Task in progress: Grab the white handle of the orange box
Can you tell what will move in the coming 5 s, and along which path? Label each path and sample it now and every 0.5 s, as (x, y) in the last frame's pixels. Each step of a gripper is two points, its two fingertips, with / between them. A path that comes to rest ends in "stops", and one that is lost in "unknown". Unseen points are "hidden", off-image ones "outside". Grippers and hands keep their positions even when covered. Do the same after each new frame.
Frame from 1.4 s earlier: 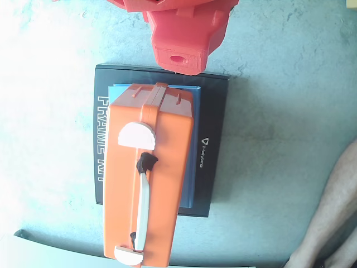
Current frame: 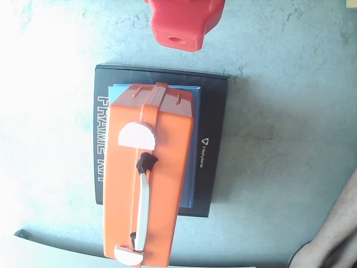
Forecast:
orange box with white handle: (146, 175) (146, 175) (146, 175) (146, 175) (146, 175) (146, 175) (146, 175) (141, 177) (134, 179) (136, 171) (138, 157)
red robot gripper: (184, 43)/(189, 42) (189, 138)/(196, 134) (189, 175)/(211, 169) (187, 198)/(229, 189) (123, 190)/(166, 188) (106, 189)/(148, 188) (112, 191)/(151, 188) (118, 196)/(145, 191) (124, 202)/(136, 196) (129, 192)/(137, 187) (131, 178)/(138, 173)

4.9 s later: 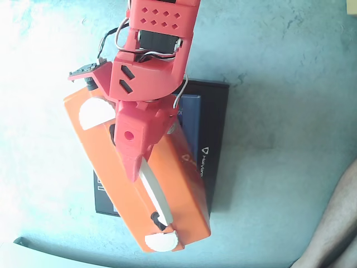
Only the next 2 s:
orange box with white handle: (139, 163) (135, 136) (119, 145) (108, 157) (109, 161)
red robot gripper: (133, 181)/(139, 176) (128, 160)/(136, 157) (102, 174)/(113, 170) (82, 189)/(95, 184) (79, 194)/(93, 190)

